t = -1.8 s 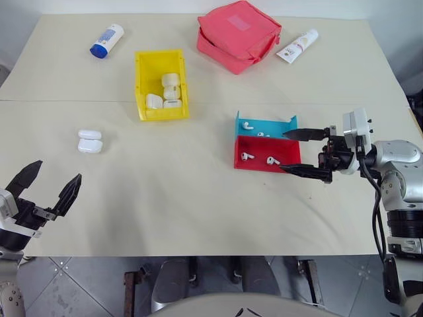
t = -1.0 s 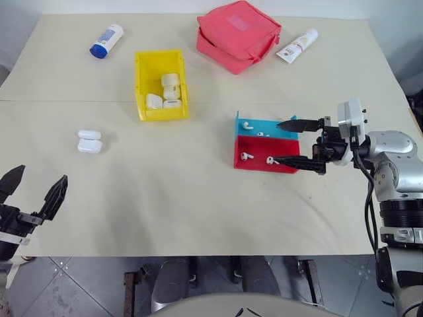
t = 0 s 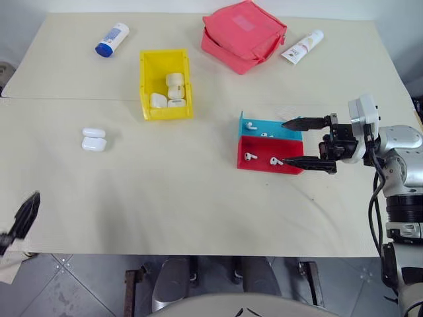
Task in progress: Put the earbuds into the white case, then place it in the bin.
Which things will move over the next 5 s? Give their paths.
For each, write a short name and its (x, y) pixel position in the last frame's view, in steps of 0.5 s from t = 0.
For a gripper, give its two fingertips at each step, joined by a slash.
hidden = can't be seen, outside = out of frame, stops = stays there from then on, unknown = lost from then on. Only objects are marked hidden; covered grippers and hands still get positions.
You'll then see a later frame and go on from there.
white earbud charging case: (93, 140) (90, 141) (90, 141) (90, 141) (90, 141) (90, 140) (91, 138) (102, 133) (151, 116) (200, 99) (216, 144)
left gripper: (0, 185)/(38, 192) (36, 141)/(71, 145) (52, 145)/(85, 149) (67, 148)/(98, 154) (72, 144)/(103, 150) (75, 142)/(105, 147) (79, 141)/(106, 145) (92, 136)/(114, 141) (143, 113)/(164, 131) (194, 90)/(214, 121) (212, 134)/(225, 163)
right gripper: (282, 125)/(281, 160) (284, 123)/(284, 160) (282, 124)/(283, 161) (281, 125)/(281, 162) (279, 126)/(280, 163) (277, 127)/(278, 165) (274, 128)/(275, 165) (273, 126)/(273, 162) (276, 127)/(274, 163) (278, 128)/(275, 164) (295, 148)/(287, 181)

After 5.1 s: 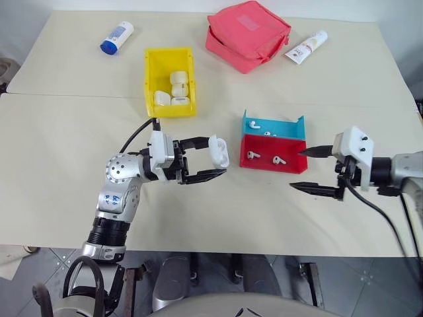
white earbud charging case: (219, 152) (221, 152) (223, 151) (225, 151) (224, 158) (224, 162) (223, 162) (223, 160) (223, 159) (227, 157) (224, 154)
white earbud: (279, 160) (279, 160) (281, 161) (282, 161) (282, 161) (282, 161) (282, 161) hidden (268, 142) (240, 147) (228, 148)
left gripper: (215, 141)/(227, 170) (219, 140)/(227, 171) (221, 140)/(230, 170) (222, 139)/(232, 170) (222, 146)/(230, 177) (221, 150)/(230, 180) (221, 150)/(229, 180) (220, 148)/(229, 179) (220, 147)/(229, 177) (225, 146)/(235, 176) (222, 143)/(233, 174)
right gripper: (299, 153)/(290, 184) (306, 158)/(295, 188) (294, 153)/(283, 176) (289, 149)/(280, 170) (284, 149)/(276, 170) (281, 150)/(274, 169) (280, 152)/(275, 167) (279, 155)/(277, 162) (268, 141)/(266, 149) (237, 141)/(235, 152) (225, 142)/(223, 154)

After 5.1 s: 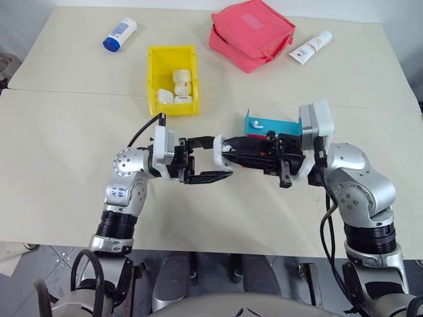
white earbud charging case: (223, 153) (220, 155) (224, 165) (227, 166) (215, 157) (217, 150) (217, 152) (222, 152) (218, 145) (214, 141) (215, 141)
white earbud: (227, 149) (223, 149) (222, 139) (221, 137) (221, 126) (216, 135) (220, 136) (227, 142) (224, 138) (219, 134) (219, 134)
left gripper: (221, 142)/(233, 173) (218, 143)/(231, 174) (222, 152)/(234, 185) (224, 153)/(235, 187) (211, 147)/(224, 176) (214, 140)/(228, 170) (215, 141)/(228, 173) (219, 143)/(231, 172) (215, 137)/(228, 166) (210, 133)/(225, 162) (211, 132)/(226, 161)
right gripper: (223, 142)/(222, 154) (220, 143)/(218, 155) (219, 133)/(217, 144) (219, 131)/(217, 141) (217, 119)/(215, 131) (213, 128)/(211, 139) (217, 129)/(215, 141) (225, 136)/(222, 147) (221, 131)/(219, 157) (219, 127)/(215, 154) (220, 121)/(216, 147)

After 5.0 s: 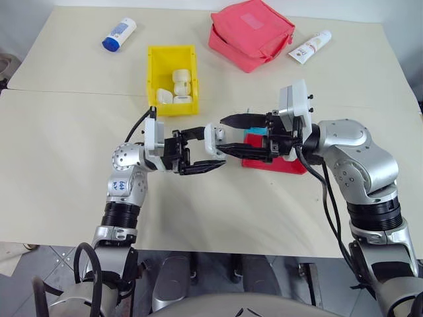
white earbud charging case: (215, 141) (212, 140) (202, 122) (200, 118) (193, 125) (189, 132) (189, 140) (188, 142) (185, 141) (187, 137) (190, 130)
white earbud: (219, 134) (215, 133) (204, 114) (202, 111) (194, 118) (189, 124) (190, 131) (188, 134) (185, 133) (187, 129) (192, 122)
left gripper: (211, 132)/(226, 161) (208, 131)/(223, 159) (197, 115)/(215, 140) (195, 112)/(213, 136) (187, 119)/(207, 142) (182, 126)/(203, 148) (182, 133)/(204, 155) (181, 135)/(203, 158) (178, 134)/(201, 156) (181, 129)/(202, 152) (185, 123)/(205, 146)
right gripper: (220, 121)/(216, 147) (240, 118)/(235, 144) (325, 149)/(313, 168) (327, 137)/(312, 155) (297, 116)/(284, 133) (270, 108)/(261, 125) (257, 111)/(249, 128) (251, 114)/(244, 130) (249, 119)/(245, 126) (245, 111)/(242, 117) (241, 96)/(238, 103)

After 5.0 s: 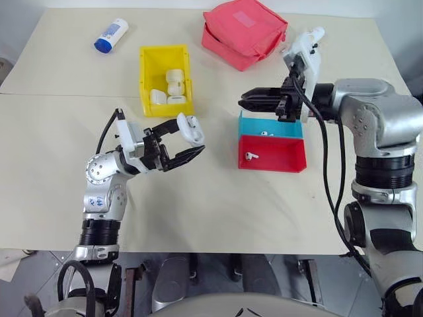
white earbud charging case: (190, 130) (207, 126) (214, 125) (208, 114) (207, 112) (200, 116) (194, 121) (217, 129) (217, 135) (210, 129) (195, 101)
white earbud: (192, 122) (209, 119) hidden (212, 108) (211, 105) (204, 109) (199, 114) hidden hidden hidden hidden
white earbud: hidden (225, 122) hidden (214, 122) (213, 120) (206, 123) (200, 127) (223, 135) (221, 142) hidden hidden
left gripper: (185, 123)/(205, 146) (203, 118)/(219, 145) (210, 117)/(226, 146) (202, 110)/(221, 137) (202, 107)/(221, 135) (195, 112)/(212, 137) (190, 117)/(206, 142) (215, 117)/(223, 147) (214, 123)/(223, 153) (207, 116)/(215, 145) (190, 91)/(203, 116)
right gripper: (241, 96)/(238, 103) (222, 110)/(220, 116) (216, 119)/(214, 125) (224, 133)/(222, 137) (229, 133)/(227, 138) (254, 133)/(252, 137) (265, 134)/(263, 137) (209, 109)/(208, 113) (200, 122)/(200, 125) (245, 122)/(242, 129) (280, 119)/(270, 139)

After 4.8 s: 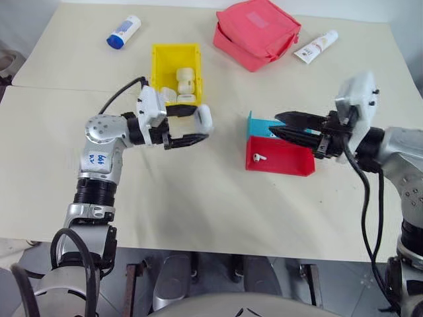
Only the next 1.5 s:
white earbud charging case: (203, 120) (184, 73) (168, 78) (163, 81)
left gripper: (199, 108)/(209, 135) (176, 65)/(194, 86) (174, 59)/(196, 89) (133, 120)/(152, 149)
right gripper: (274, 116)/(268, 128) (290, 124)/(274, 155) (282, 120)/(266, 154) (287, 129)/(280, 160)

